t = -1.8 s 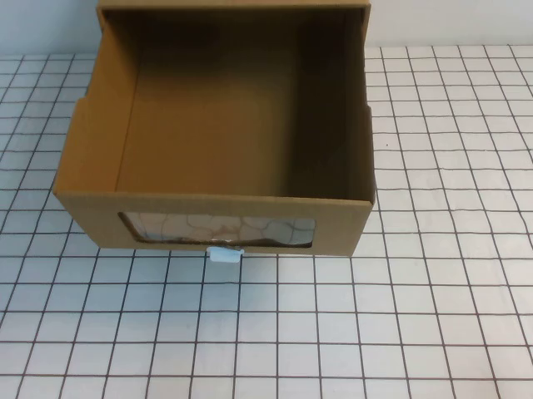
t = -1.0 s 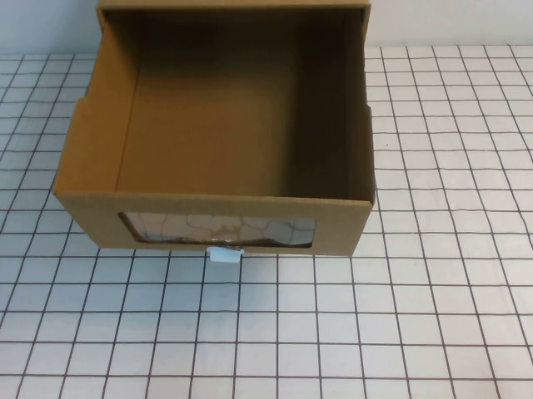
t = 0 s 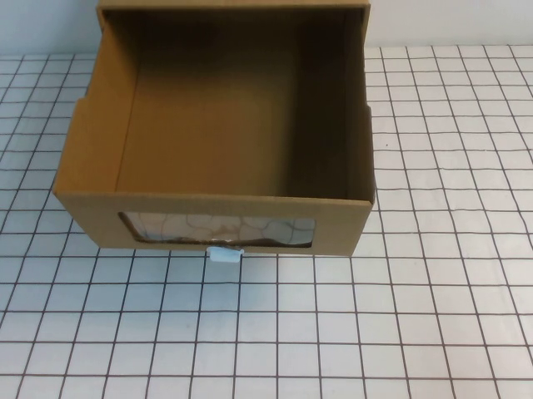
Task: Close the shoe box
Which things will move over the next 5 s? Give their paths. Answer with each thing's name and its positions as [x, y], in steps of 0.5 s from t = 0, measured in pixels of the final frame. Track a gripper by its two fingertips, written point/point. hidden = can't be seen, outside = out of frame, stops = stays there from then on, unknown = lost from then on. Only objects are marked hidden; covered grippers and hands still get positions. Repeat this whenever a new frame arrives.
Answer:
brown cardboard shoe box drawer with window: [218, 131] [218, 131] [218, 131] [218, 131] [218, 131] [218, 131] [219, 131] [222, 130] [228, 114] [240, 80] [240, 75]
robot's right gripper: outside outside outside outside outside [492, 100]/[492, 100] [282, 201]/[282, 201] [127, 387]/[127, 387] [168, 246]/[168, 246] [190, 136]/[190, 136] [189, 132]/[189, 132]

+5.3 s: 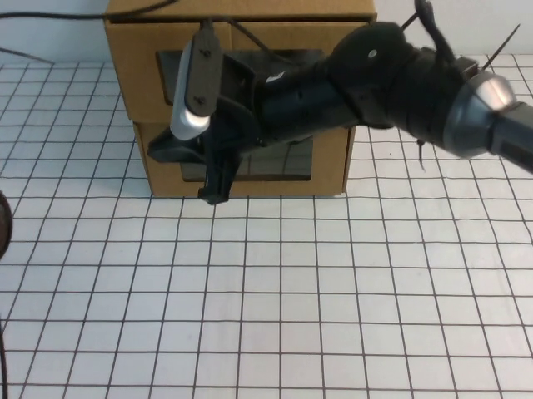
robot's left gripper: outside outside outside outside outside outside outside [21, 351]/[21, 351] stops
robot's right gripper: [162, 148]/[162, 148] outside outside [490, 170]/[490, 170] outside outside outside outside outside outside outside

